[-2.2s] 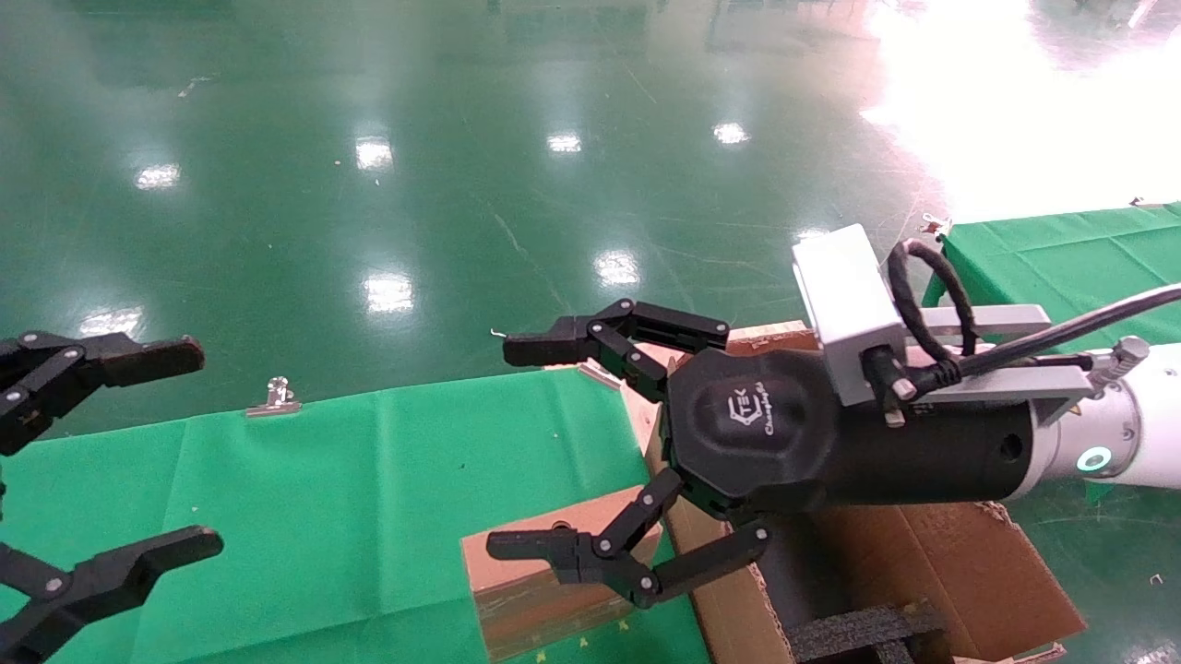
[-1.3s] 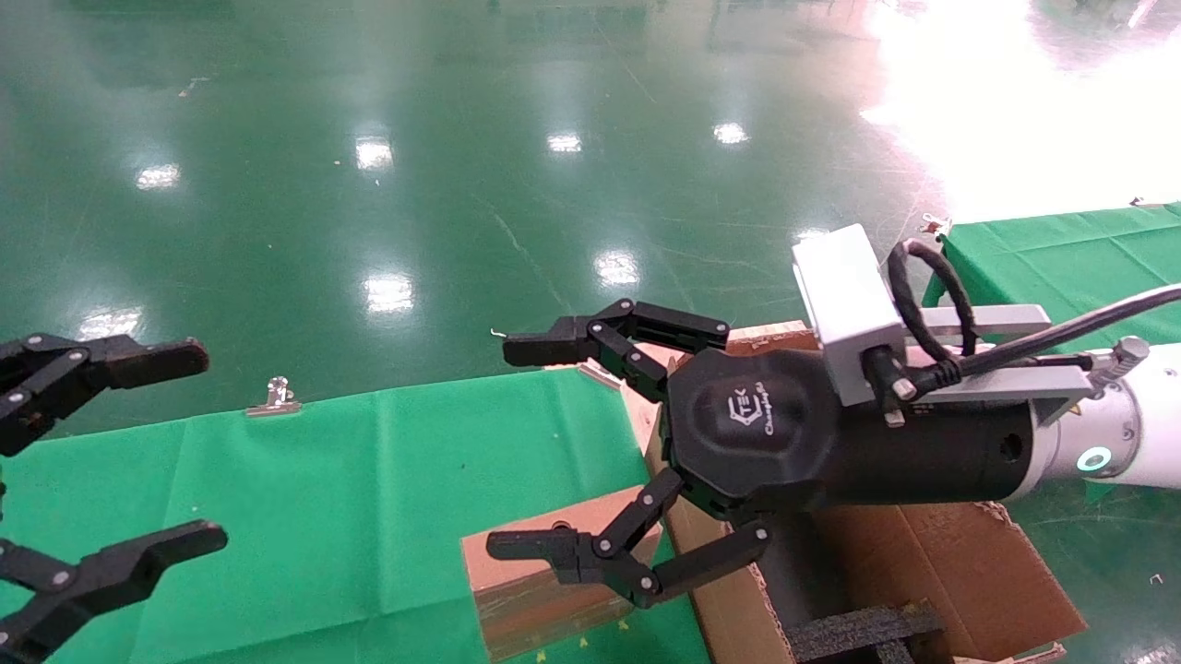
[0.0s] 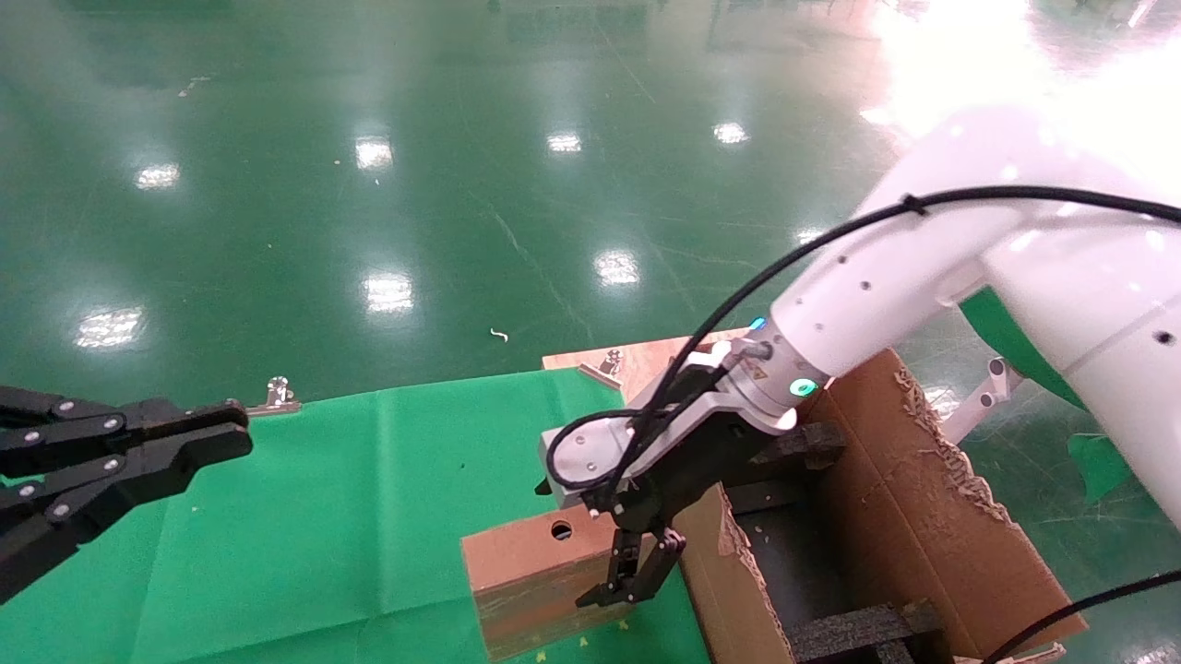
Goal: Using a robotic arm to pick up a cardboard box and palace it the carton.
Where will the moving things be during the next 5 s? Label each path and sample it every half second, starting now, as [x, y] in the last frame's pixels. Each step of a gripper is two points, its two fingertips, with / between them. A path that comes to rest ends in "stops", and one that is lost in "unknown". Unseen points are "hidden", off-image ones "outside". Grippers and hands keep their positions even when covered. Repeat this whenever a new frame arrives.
small brown cardboard box: [561, 574] [561, 574] [561, 574] [560, 562] [556, 501] [563, 399] [647, 297] [810, 322] [887, 405] [918, 428] [943, 435]
robot's left gripper: [152, 449]/[148, 426] [152, 441]/[151, 433] [152, 451]/[148, 424] [145, 485]/[133, 397] [125, 524]/[106, 375] [115, 538]/[95, 369] stops
robot's right gripper: [584, 586]/[550, 501] [594, 582]/[554, 505] [589, 581]/[551, 509] [578, 573]/[552, 524] [564, 526]/[552, 500] [571, 345]/[564, 320] [652, 267]/[647, 242] [839, 296]/[838, 272] [921, 382]/[919, 360] [914, 375]/[916, 357] [942, 385]/[952, 377]

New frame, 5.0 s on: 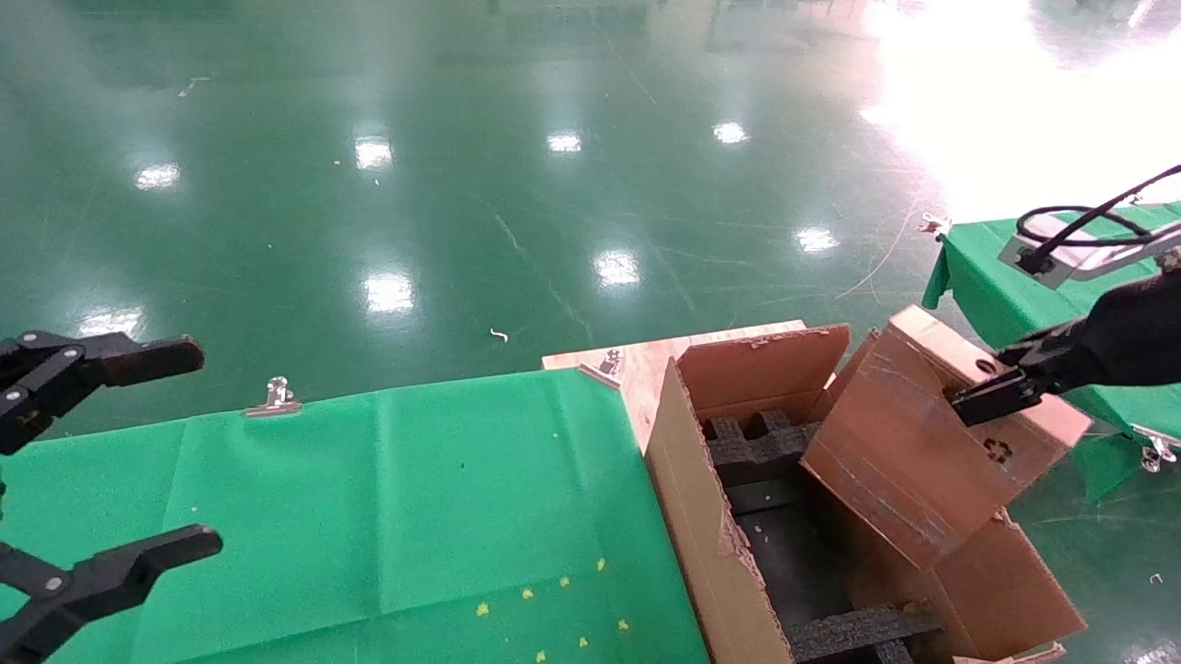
small brown cardboard box: [943, 435] [941, 446] [936, 425] [937, 435] [932, 455] [914, 468] [902, 484] [893, 501] [885, 514] [879, 526] [875, 533]
robot's right gripper: [942, 385]/[952, 377] [948, 395]/[961, 391] [947, 379]/[960, 375] [939, 396]/[954, 392] [930, 418]/[945, 413] [908, 434]/[922, 429] [893, 458]/[907, 454] [883, 476]/[896, 473] [873, 501]/[886, 498] [864, 523]/[875, 519] [860, 529]/[872, 525]

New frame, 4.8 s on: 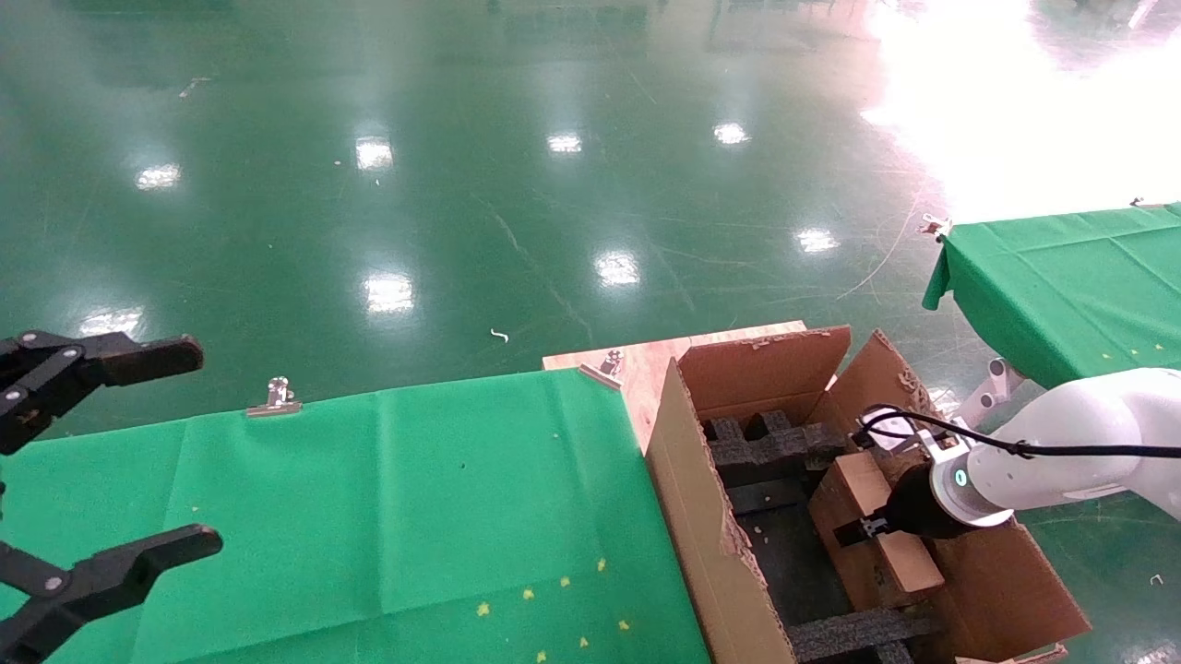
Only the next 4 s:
small brown cardboard box: [875, 533] [875, 533] [862, 535] [849, 537] stops
robot's right gripper: [861, 528]/[873, 524] [860, 528]/[876, 521] [843, 481]/[880, 469] [762, 362]/[816, 353] [694, 309]/[753, 309] [625, 352]/[679, 341] [538, 401]/[585, 367] [488, 443]/[522, 371] [497, 488]/[510, 361]

